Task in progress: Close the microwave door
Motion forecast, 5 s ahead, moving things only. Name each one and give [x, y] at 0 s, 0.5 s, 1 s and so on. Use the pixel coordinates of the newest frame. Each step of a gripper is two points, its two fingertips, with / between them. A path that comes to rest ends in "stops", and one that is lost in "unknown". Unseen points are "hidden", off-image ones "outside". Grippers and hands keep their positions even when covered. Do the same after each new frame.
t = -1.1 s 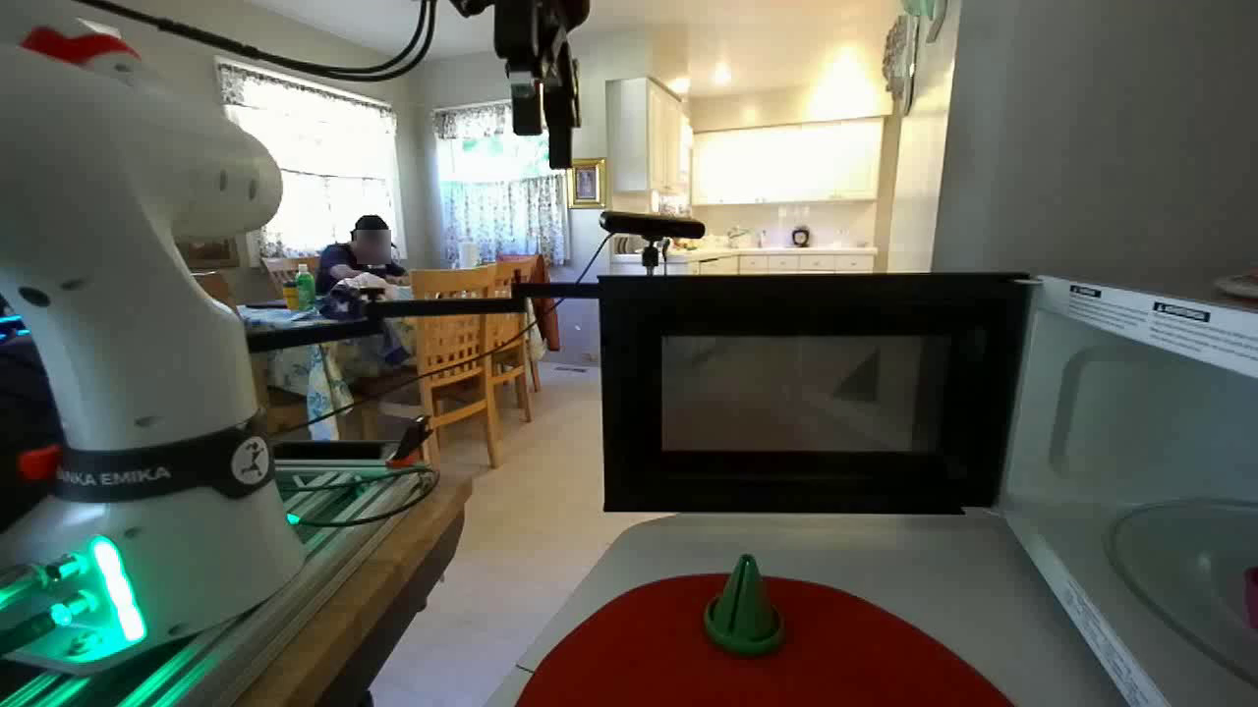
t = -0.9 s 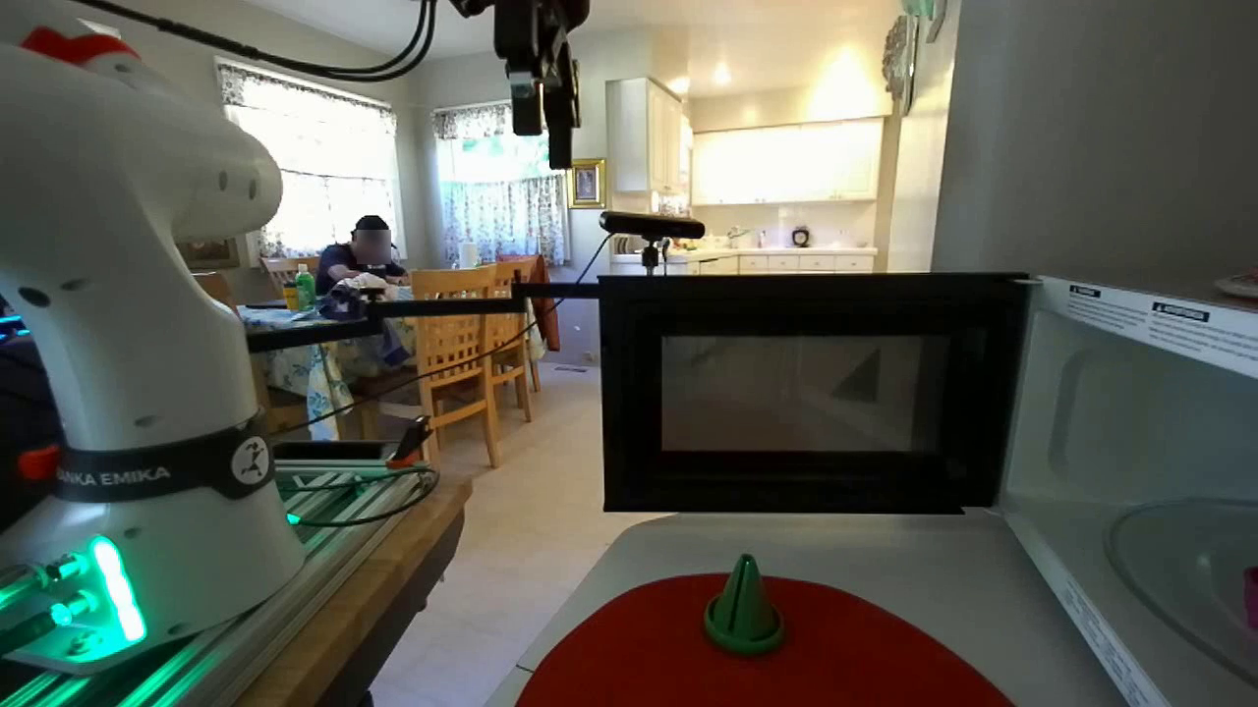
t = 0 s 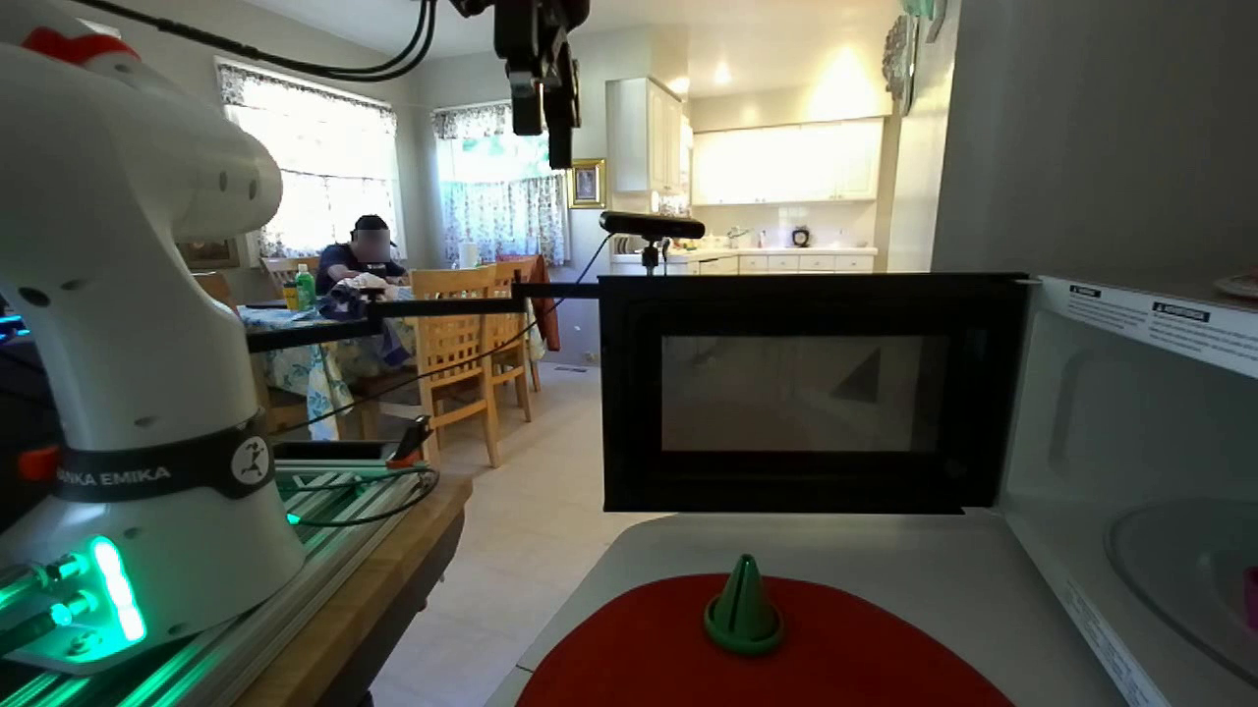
black microwave door: [812, 393] [812, 393] [812, 393] [812, 393] [812, 393] [812, 393] [812, 393] [811, 395] [810, 401] [818, 414] [825, 428]
gripper: [531, 132]/[561, 166] [553, 156]/[577, 180] [591, 195]/[600, 207] [598, 229]/[597, 234] [613, 257]/[611, 258] [614, 257]/[612, 257] [642, 266]/[638, 263] [646, 297]/[639, 293] [664, 292]/[653, 297] [679, 293]/[671, 302] [688, 305]/[687, 317]

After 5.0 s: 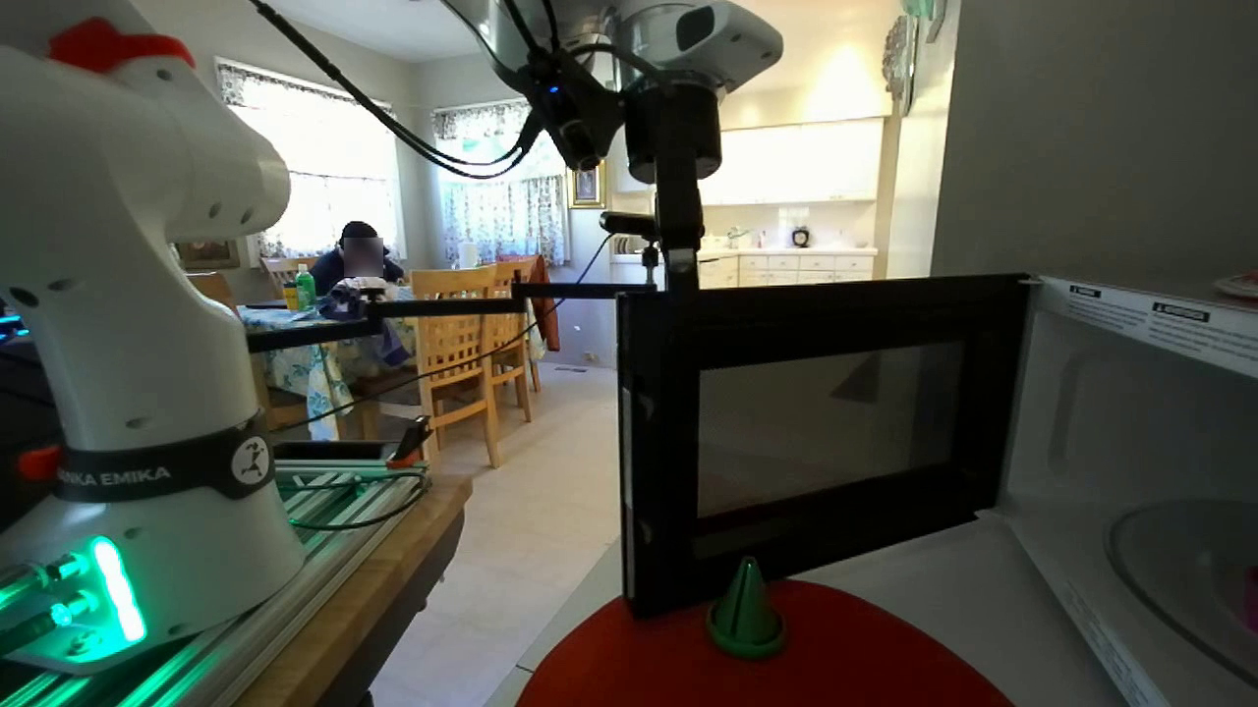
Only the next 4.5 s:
black microwave door: [825, 428] [843, 447] [875, 470] [923, 488] [993, 499] [1073, 503] [1112, 502] stops
green plastic cone: [745, 613] [789, 657] [855, 689] [904, 699] hidden hidden hidden hidden hidden hidden
gripper: [688, 305]/[687, 317] [714, 317]/[715, 335] [788, 317]/[779, 344] [892, 299]/[862, 341] [1005, 274]/[949, 334] [1132, 297]/[1041, 359] outside/[1144, 355] [1223, 291]/[1101, 357] [897, 200]/[869, 249] [764, 138]/[770, 182]

